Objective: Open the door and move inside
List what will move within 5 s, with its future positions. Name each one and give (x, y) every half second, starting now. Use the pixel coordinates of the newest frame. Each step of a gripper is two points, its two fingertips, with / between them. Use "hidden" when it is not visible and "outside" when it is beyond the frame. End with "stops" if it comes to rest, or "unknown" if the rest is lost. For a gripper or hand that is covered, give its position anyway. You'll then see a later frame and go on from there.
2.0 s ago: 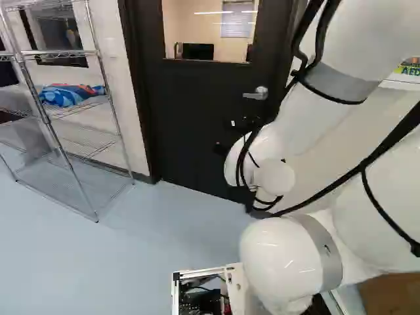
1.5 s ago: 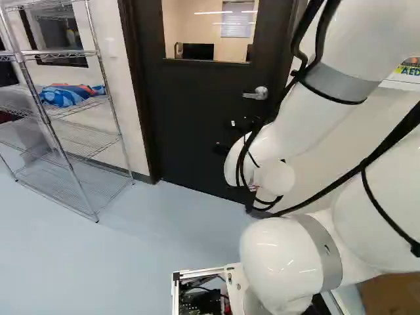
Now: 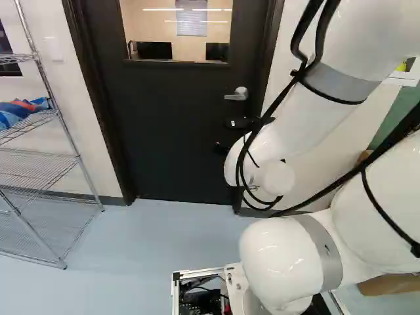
robot's right gripper: (217, 143)/(246, 141) (217, 143)/(246, 141) (217, 143)/(246, 141) (217, 143)/(246, 141) (217, 140)/(245, 139) (216, 129)/(243, 128) (215, 118)/(242, 117) (214, 109)/(241, 108) (214, 100)/(241, 100) (214, 92)/(241, 92) (215, 88)/(242, 88)

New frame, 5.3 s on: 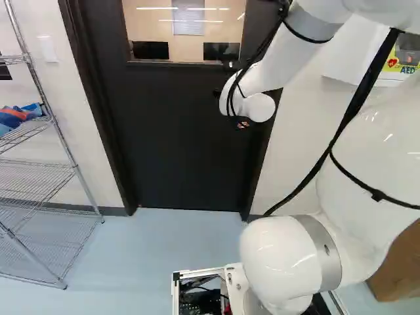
robot's right gripper: (217, 89)/(244, 89) (218, 96)/(244, 97) (218, 104)/(244, 104) (218, 111)/(243, 111) (217, 117)/(242, 117) (219, 119)/(244, 119) (221, 117)/(247, 117) (221, 110)/(248, 110) (222, 102)/(249, 103) (223, 94)/(250, 94) (223, 91)/(250, 91)

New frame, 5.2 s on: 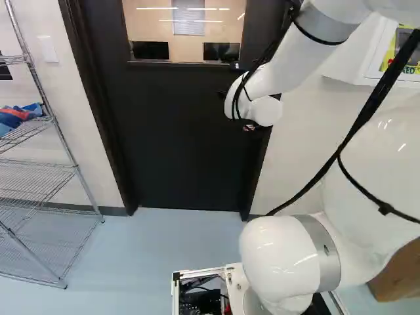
black door with window: (186, 103) (186, 103) (186, 103) (186, 103) (186, 103) (185, 102) (183, 101) (181, 100) (180, 99) stops
robot's right gripper: (223, 90)/(250, 91) (222, 96)/(248, 97) (221, 103)/(246, 103) (220, 110)/(245, 110) (224, 111)/(248, 113) (229, 106)/(252, 113) (230, 104)/(251, 113) (224, 101)/(244, 110) (218, 99)/(237, 107) (213, 97)/(232, 106) (209, 98)/(229, 106)

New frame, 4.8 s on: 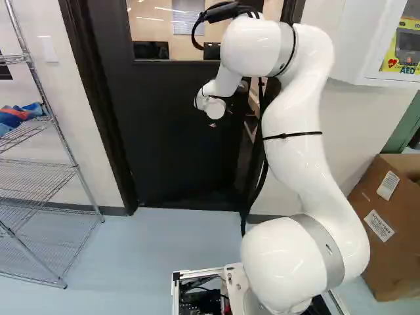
black door with window: (177, 97) (177, 97) (177, 97) (175, 96) (172, 95) (169, 94) stops
robot's right gripper: (212, 97)/(231, 106) (201, 99)/(222, 104) (186, 99)/(207, 100) (180, 97)/(200, 98) (175, 96)/(195, 97) (174, 96)/(195, 97) (175, 98)/(196, 99) (177, 101)/(198, 101) (181, 103)/(204, 104) (185, 106)/(208, 106) (188, 109)/(212, 108)

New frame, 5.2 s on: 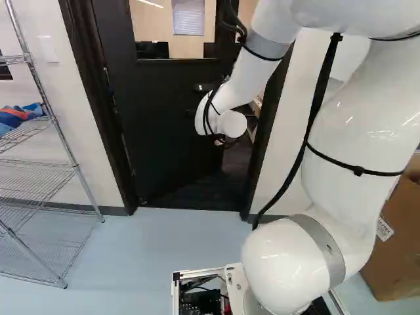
black door with window: (167, 93) (167, 93) (167, 93) (167, 93) (167, 93) (167, 93) (168, 95) (169, 99) (172, 102) (177, 107) (184, 112)
robot's right gripper: (189, 111)/(214, 109) (193, 115)/(219, 111) (200, 119)/(226, 114) (211, 121)/(238, 117) (217, 122)/(244, 119) stops

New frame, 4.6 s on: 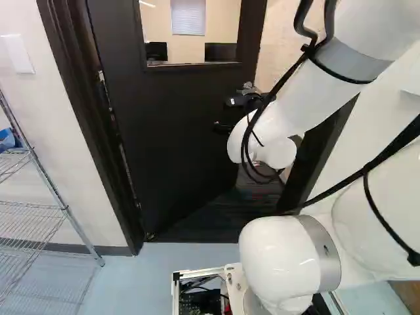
black door with window: (178, 108) (185, 114) (188, 115) (191, 117) (193, 119) (193, 119) (190, 118) (184, 118) (177, 117) (171, 116) (165, 116)
robot's right gripper: (217, 122)/(244, 119) (217, 122)/(244, 119) (217, 122)/(244, 119) (216, 122)/(244, 119) (217, 119)/(245, 118) (222, 115)/(249, 119) (220, 112)/(246, 119) (210, 110)/(235, 116) (202, 108)/(226, 114) (190, 108)/(215, 111) (179, 108)/(203, 108)

